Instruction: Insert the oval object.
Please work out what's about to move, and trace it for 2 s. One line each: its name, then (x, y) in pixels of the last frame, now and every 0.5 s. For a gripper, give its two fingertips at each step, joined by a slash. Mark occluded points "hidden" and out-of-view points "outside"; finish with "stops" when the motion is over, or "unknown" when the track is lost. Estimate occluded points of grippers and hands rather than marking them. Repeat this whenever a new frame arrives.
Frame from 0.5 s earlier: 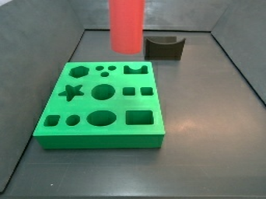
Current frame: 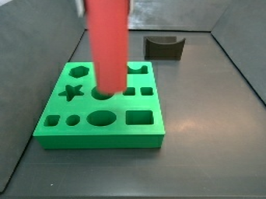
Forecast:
red oval peg: (109, 42) (94, 78) (92, 84) (89, 91) (87, 96)
robot gripper: (82, 16)/(130, 14) (69, 65)/(115, 59) (67, 74)/(112, 68) (66, 82)/(109, 77) (65, 89)/(106, 84)

